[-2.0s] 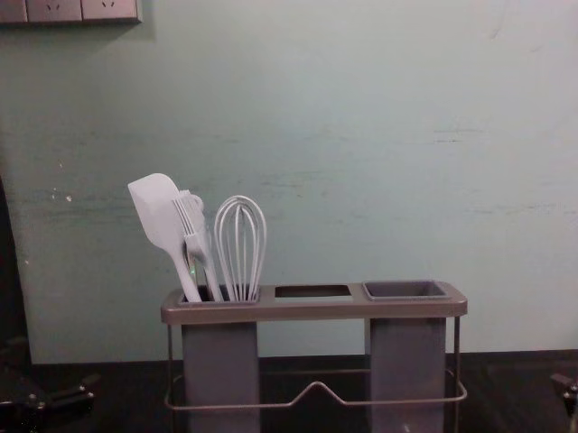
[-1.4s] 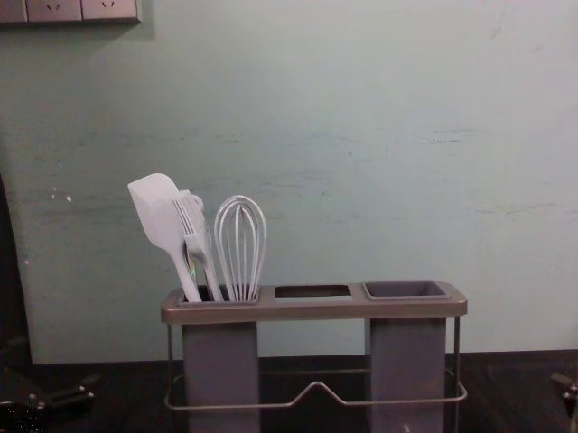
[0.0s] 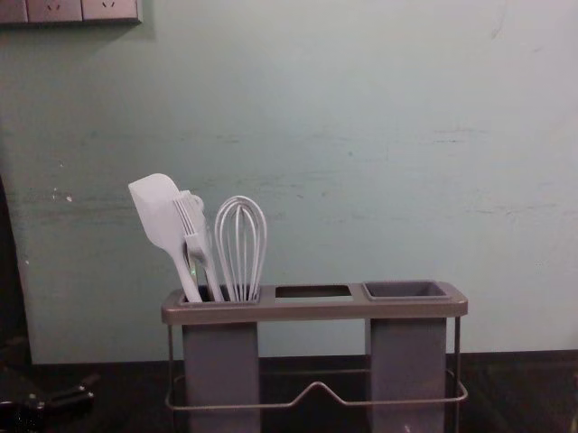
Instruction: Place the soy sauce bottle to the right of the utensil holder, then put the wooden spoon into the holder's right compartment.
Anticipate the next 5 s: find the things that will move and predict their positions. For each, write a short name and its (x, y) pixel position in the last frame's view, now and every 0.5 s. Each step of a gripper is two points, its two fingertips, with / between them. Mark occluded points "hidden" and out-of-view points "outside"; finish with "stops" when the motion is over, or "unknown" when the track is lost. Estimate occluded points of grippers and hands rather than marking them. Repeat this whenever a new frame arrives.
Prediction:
soy sauce bottle with red cap: hidden hidden hidden hidden hidden hidden hidden hidden hidden (555, 364) (540, 365)
right gripper: outside outside outside outside outside (555, 384)/(576, 382) (562, 375)/(576, 373) (569, 362)/(576, 361) (556, 331)/(576, 327) (538, 295)/(575, 287) (520, 287)/(559, 279)

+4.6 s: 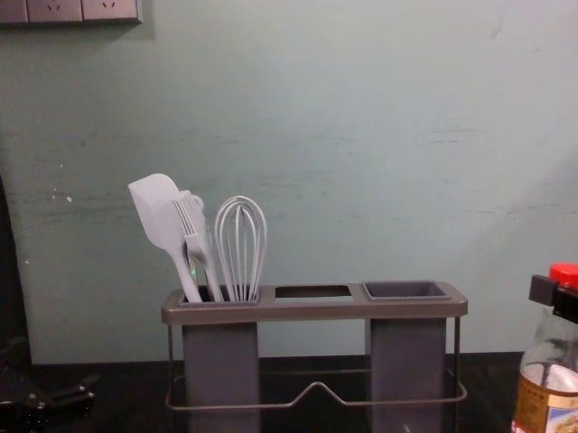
soy sauce bottle with red cap: (555, 364) (536, 365) (518, 365) (504, 366) (499, 366) stops
right gripper: (535, 288)/(574, 280) (517, 287)/(555, 279) (499, 286)/(535, 279) (494, 273)/(536, 267) (508, 243)/(565, 237) (525, 265)/(550, 265) (514, 338)/(545, 336) (496, 423)/(543, 418) (496, 422)/(543, 417) outside outside

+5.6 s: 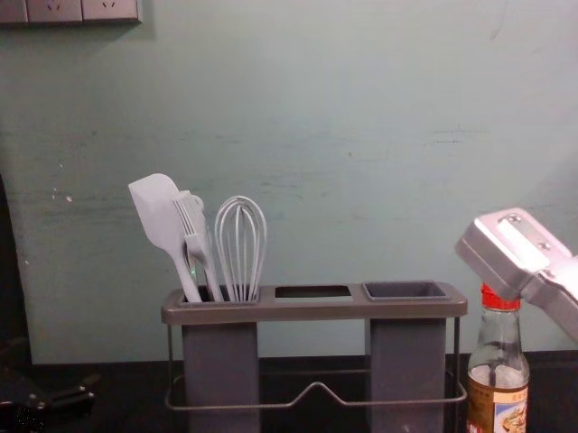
wooden spoon: hidden hidden hidden hidden hidden hidden hidden (433, 410) (462, 355) (509, 262) (511, 259)
right gripper: outside outside outside outside outside outside outside (384, 431)/(449, 388) (402, 354)/(475, 315) (432, 224)/(518, 193) (432, 220)/(521, 189)

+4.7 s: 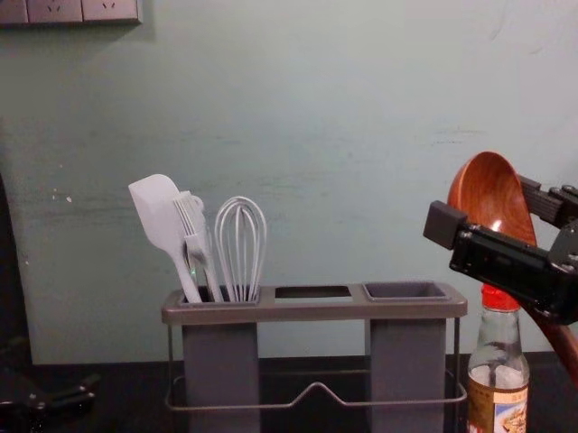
wooden spoon: (511, 260) (510, 258) (490, 239) (449, 203) (407, 167) (366, 131) (361, 173) (364, 201) (374, 220) (383, 272) (383, 288)
right gripper: (433, 221)/(522, 190) (432, 220)/(520, 189) (400, 167)/(483, 149) (368, 134)/(446, 120) (337, 101)/(409, 91) (305, 69)/(371, 62) (301, 112)/(364, 103) (304, 142)/(367, 131) (313, 162)/(376, 150) (321, 174)/(383, 160) (324, 165)/(388, 153)

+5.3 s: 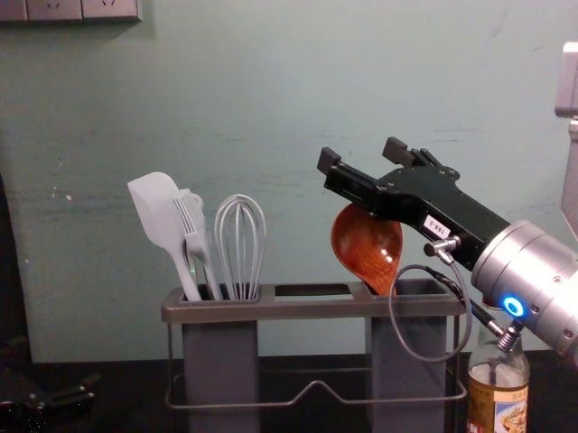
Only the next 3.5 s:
right gripper: (325, 160)/(391, 148) (388, 97)/(459, 91) (506, 106)/(557, 104) (536, 185)/(576, 185) (524, 265)/(556, 266) (517, 320)/(532, 320) (535, 329)/(550, 332) (542, 333)/(557, 336)

